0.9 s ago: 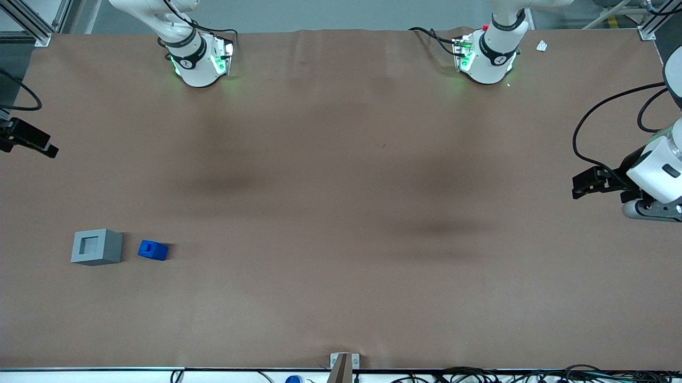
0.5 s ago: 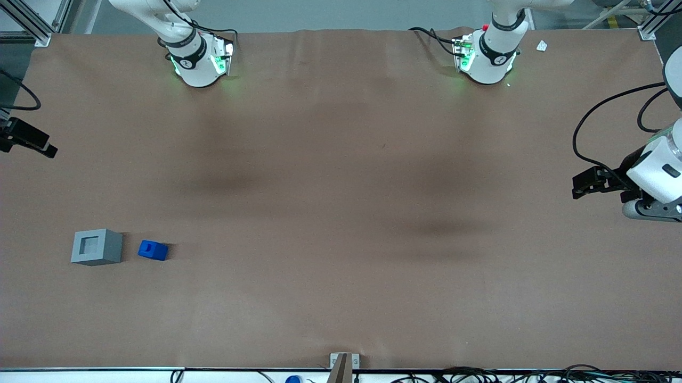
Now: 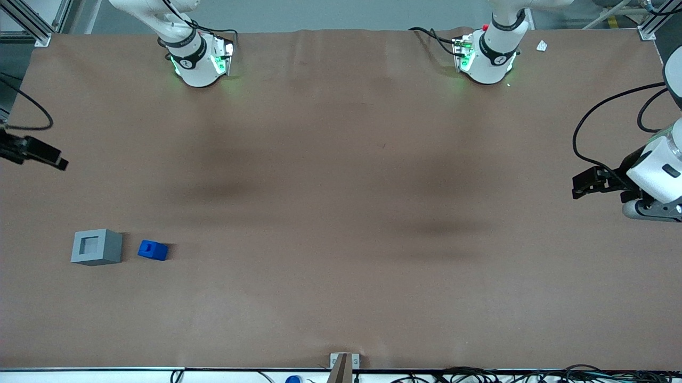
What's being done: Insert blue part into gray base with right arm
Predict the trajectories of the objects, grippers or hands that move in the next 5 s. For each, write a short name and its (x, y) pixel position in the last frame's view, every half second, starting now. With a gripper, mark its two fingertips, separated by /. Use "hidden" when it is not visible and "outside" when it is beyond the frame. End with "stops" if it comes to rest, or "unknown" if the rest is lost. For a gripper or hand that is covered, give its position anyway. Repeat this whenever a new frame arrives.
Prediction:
blue block: (152, 250) (152, 250) (152, 250) (152, 250) (151, 249) (150, 248) (119, 242) (80, 235) (81, 245) stops
left gripper: (67, 162)/(64, 170) (103, 194)/(101, 202) (139, 227)/(138, 235) (151, 238)/(150, 245) (154, 240)/(152, 247) (156, 242)/(155, 250) (125, 236)/(124, 244) (85, 228)/(84, 237) (85, 238)/(84, 247) stops

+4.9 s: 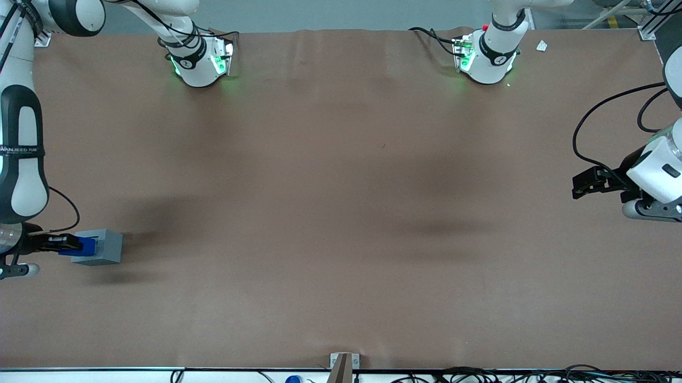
left gripper: (83, 240)/(82, 249) (80, 237)/(79, 246) (81, 237)/(80, 246) (83, 237)/(82, 246) (85, 237)/(84, 246) (84, 239)/(83, 248) (84, 240)/(83, 249) (75, 229)/(74, 237) (81, 184)/(78, 192) (91, 154)/(87, 162) (88, 150)/(84, 160)

